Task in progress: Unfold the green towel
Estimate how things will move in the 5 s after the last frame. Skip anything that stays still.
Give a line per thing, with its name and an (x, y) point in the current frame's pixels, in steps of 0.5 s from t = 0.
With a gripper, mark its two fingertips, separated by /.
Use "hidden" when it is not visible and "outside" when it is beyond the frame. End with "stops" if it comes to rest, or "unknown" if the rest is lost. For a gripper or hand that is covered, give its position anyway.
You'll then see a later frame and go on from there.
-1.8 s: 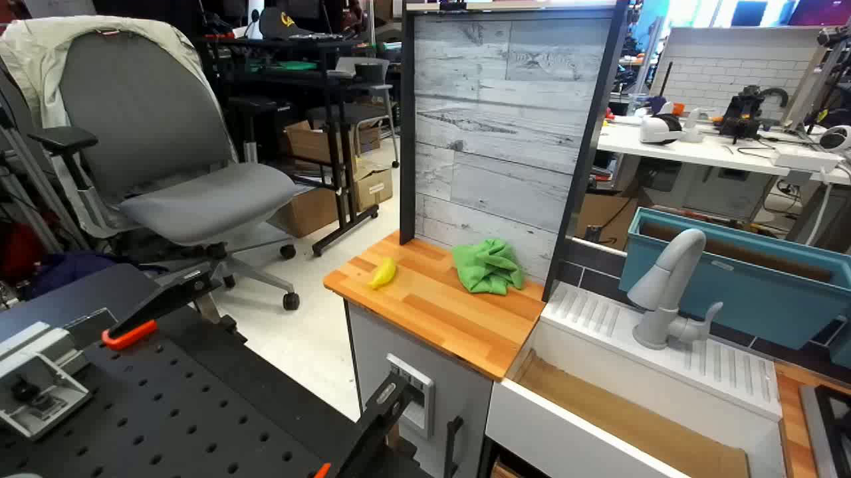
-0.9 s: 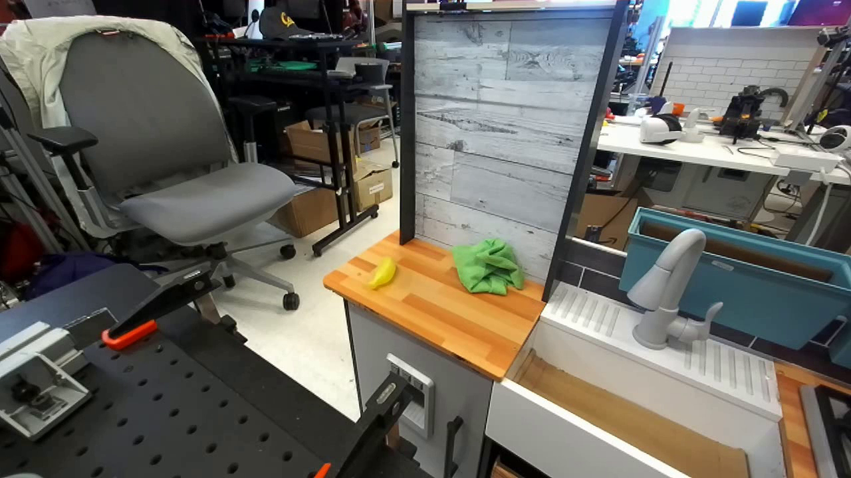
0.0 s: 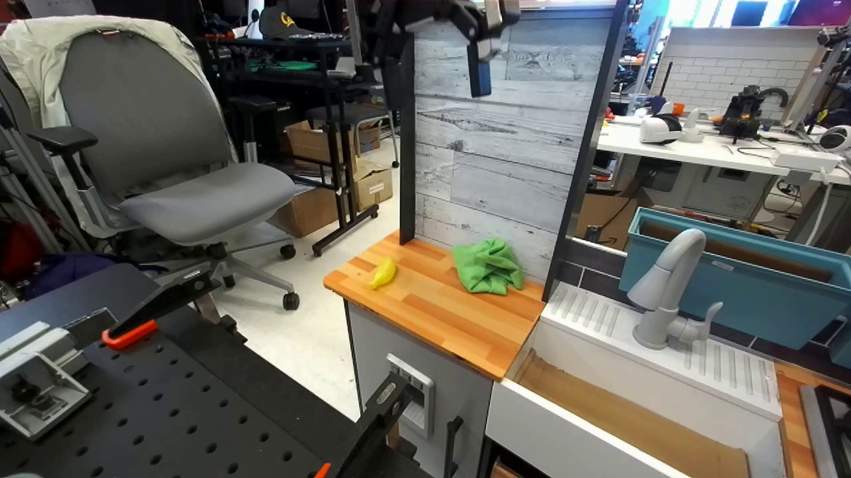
gripper: (477, 97)/(400, 109) (480, 172)/(416, 172) (477, 209)/(425, 201) (487, 237)/(442, 224) (496, 254)/(455, 240) (502, 257)/(466, 243) (506, 260)/(471, 246) (503, 263)/(471, 248) (493, 268)/(476, 260) (484, 265)/(483, 265) (491, 264)/(490, 263)

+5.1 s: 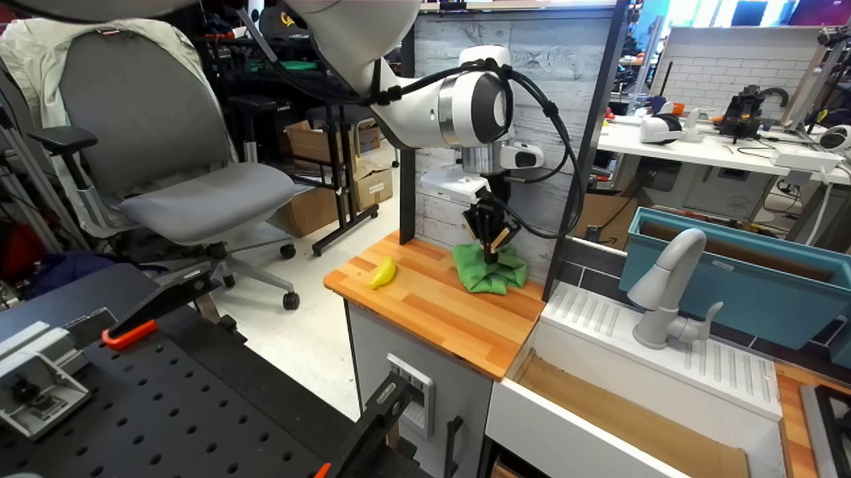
green towel: (488, 267) (486, 265) (481, 258) (481, 262) (476, 268) (465, 272) (456, 280) (449, 283) (443, 286) stops
gripper: (490, 262)/(490, 262) (482, 253)/(482, 252) (479, 226)/(479, 226) (475, 247)/(474, 247) (456, 273)/(455, 273) (427, 279)/(426, 279) (412, 294)/(411, 294) (402, 300)/(401, 300) (413, 285)/(397, 288) (428, 274)/(383, 282) (431, 262)/(380, 270)

